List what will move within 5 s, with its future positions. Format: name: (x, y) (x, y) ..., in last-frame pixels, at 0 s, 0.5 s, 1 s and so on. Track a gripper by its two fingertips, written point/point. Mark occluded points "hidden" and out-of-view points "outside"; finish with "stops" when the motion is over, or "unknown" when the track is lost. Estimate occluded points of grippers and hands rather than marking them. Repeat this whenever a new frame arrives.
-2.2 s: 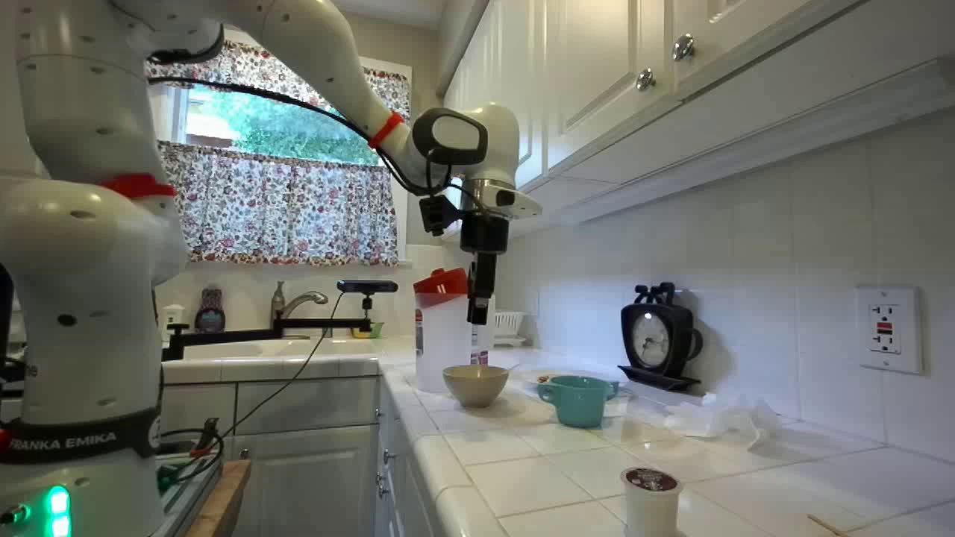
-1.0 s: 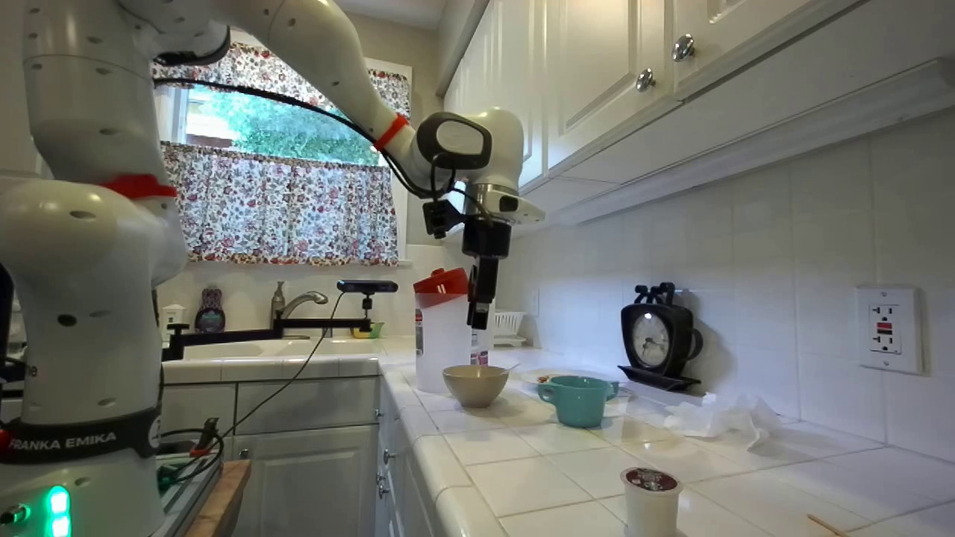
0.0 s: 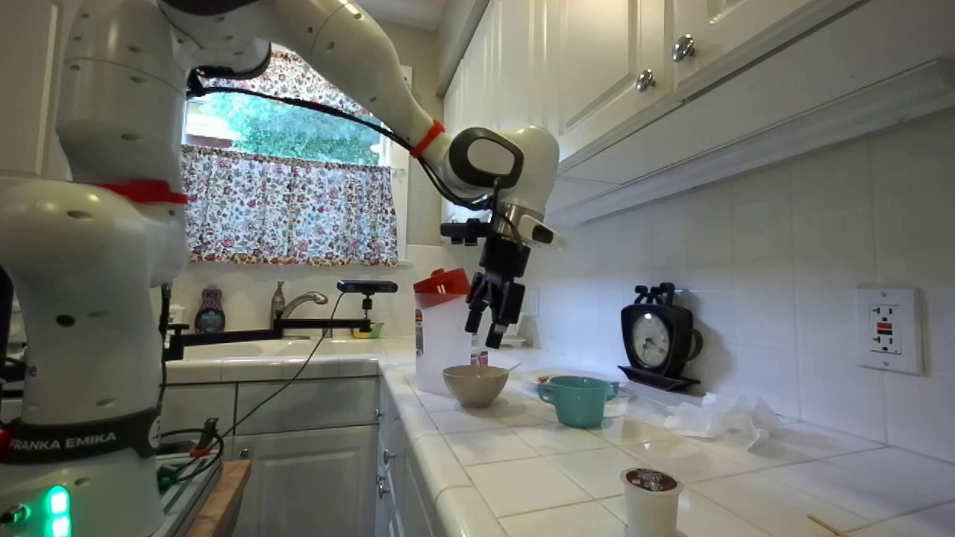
gripper: (492, 347)/(472, 334) (501, 357)/(473, 337) (504, 357)/(476, 337) (516, 369)/(485, 349) (523, 378)/(489, 357) (520, 374)/(487, 345) (509, 377)/(479, 341) (520, 388)/(489, 351) (521, 377)/(494, 344) (518, 377)/(495, 348) (505, 377)/(486, 351)

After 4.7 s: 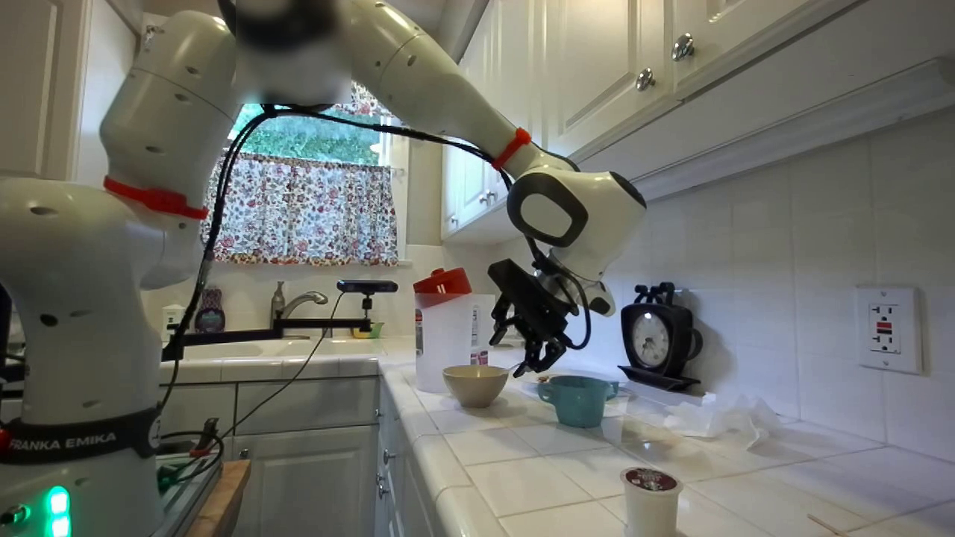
white plastic spoon: (495, 377) (494, 377) (494, 377) (494, 377) (494, 377) (494, 373) (494, 370) (498, 361) (507, 348) (515, 339) (500, 340)
gripper: (516, 377)/(493, 347) (499, 377)/(484, 353) (498, 377)/(484, 355) (510, 378)/(497, 356) (515, 375)/(504, 356) (509, 367)/(509, 365) (509, 364)/(508, 363) (513, 346)/(512, 345) (521, 328)/(520, 327) (533, 317)/(533, 316) (514, 321)/(513, 320)

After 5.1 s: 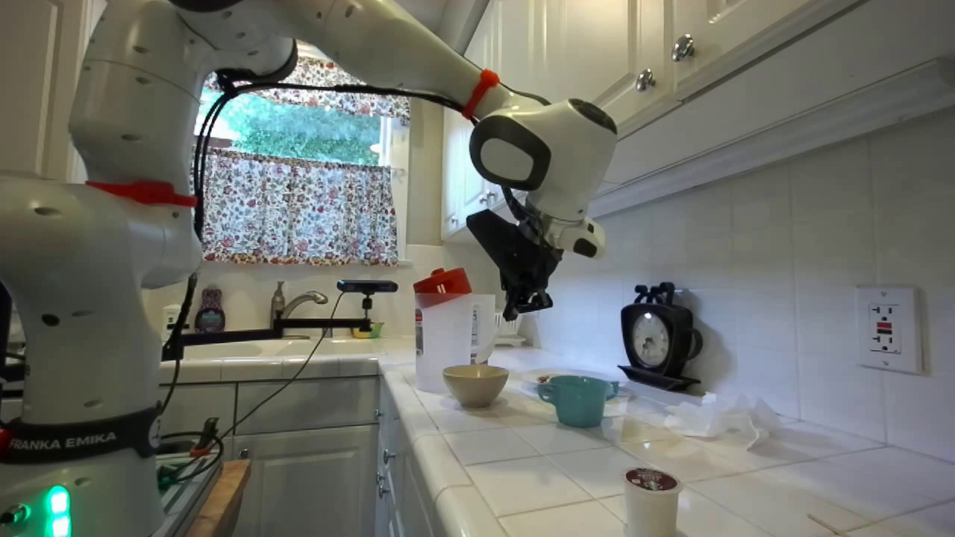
white plastic spoon: (492, 342) (489, 341) (483, 349) (482, 349) (483, 346) (483, 344) (485, 342) (498, 337) (519, 334) (538, 350) (548, 351)
gripper: (509, 321)/(508, 320) (504, 315)/(503, 315) (495, 324)/(494, 323) (494, 318)/(493, 318) (496, 304)/(495, 304) (487, 318)/(486, 318) (492, 307)/(491, 307) (504, 304)/(503, 304) (530, 302)/(528, 302) (547, 332)/(546, 332) (558, 323)/(557, 322)

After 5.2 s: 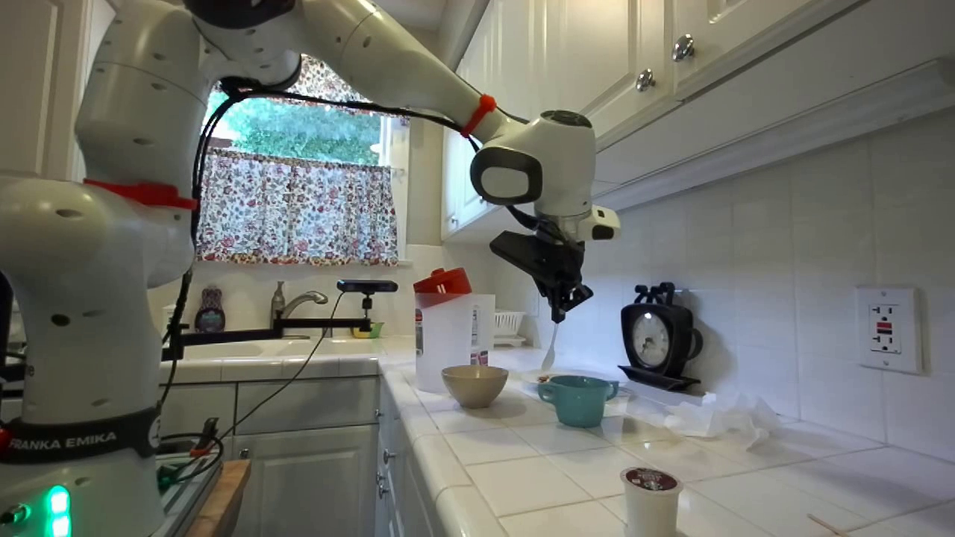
white plastic spoon: (551, 349) (566, 343) (576, 343) (582, 354) (588, 358) (589, 357) (590, 362) (588, 369) (573, 372) stops
gripper: (558, 322)/(557, 322) (571, 319)/(570, 319) (586, 323)/(585, 322) (586, 340)/(586, 340) (597, 340)/(596, 339) (598, 342)/(597, 341) (601, 345)/(600, 345) (598, 355)/(597, 354) (581, 363)/(580, 362) (577, 369)/(576, 368) (581, 377)/(580, 376)

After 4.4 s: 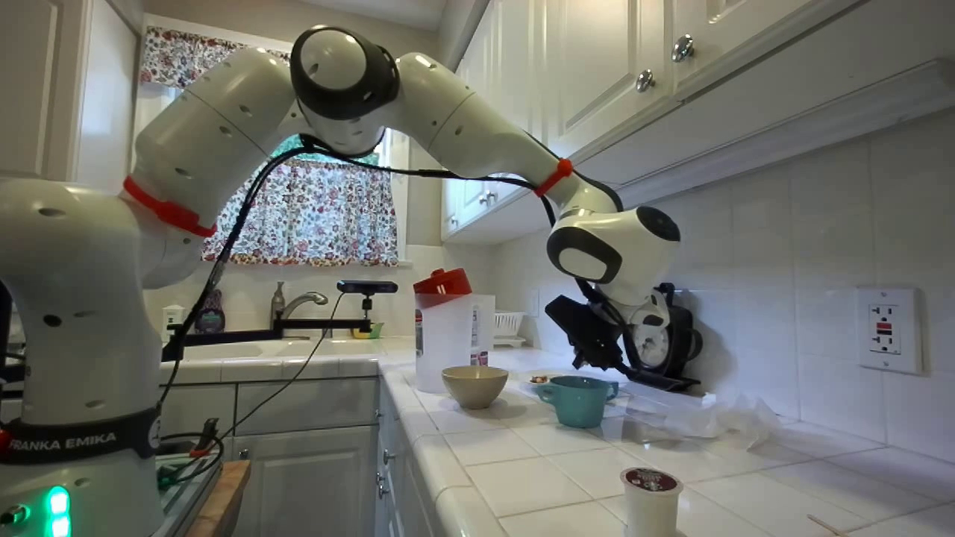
white plastic spoon: (566, 374) (568, 377) (570, 379) (569, 379) (571, 377) (575, 376) (577, 374) (572, 370) (568, 363) (571, 357) (577, 351)
small brown food piece: (543, 377) (543, 377) (543, 377) (543, 377) (545, 377) (548, 377) (552, 377) (550, 374) (548, 367) (553, 362) (559, 354)
gripper: (577, 368)/(576, 367) (579, 375)/(579, 374) (586, 383)/(585, 382) (584, 383)/(584, 382) (589, 379)/(589, 378) (593, 377)/(592, 375) (599, 373)/(598, 372) (583, 370)/(582, 369) (579, 366)/(578, 365) (587, 356)/(587, 355) (599, 351)/(598, 349)

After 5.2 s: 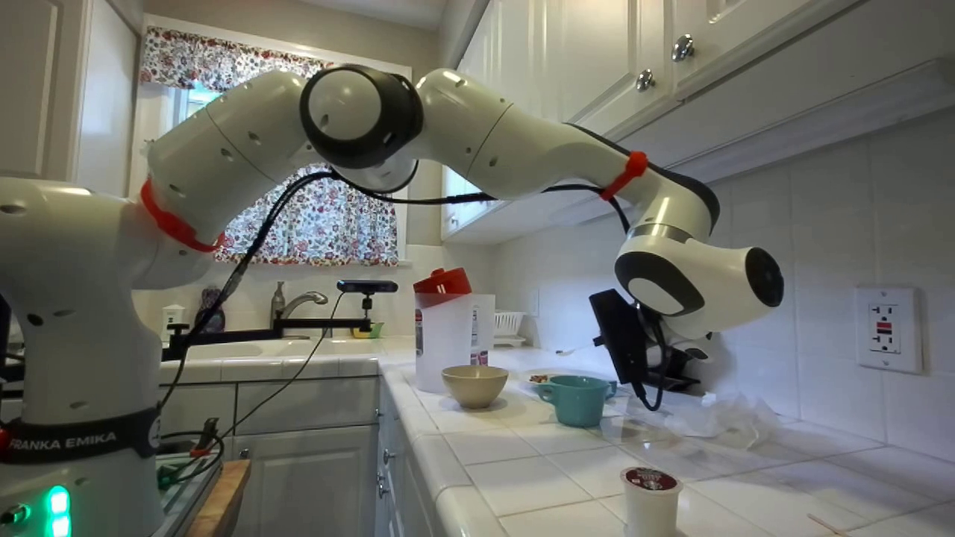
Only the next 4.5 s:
white plastic spoon: (577, 348) (560, 349) (554, 350) (550, 351) (557, 352) (552, 354) (540, 354) (529, 353) stops
small brown food piece: (560, 351) (543, 351) (539, 351) (536, 351) (541, 353) (536, 356) (524, 379) (511, 404) (506, 410) (506, 410)
gripper: (596, 347)/(595, 346) (576, 350)/(576, 349) (564, 339)/(564, 338) (561, 337)/(560, 336) (569, 345)/(568, 344) (568, 350)/(568, 348) (553, 344)/(552, 343) (553, 343)/(553, 341) (556, 342)/(555, 341) (560, 346)/(559, 345)

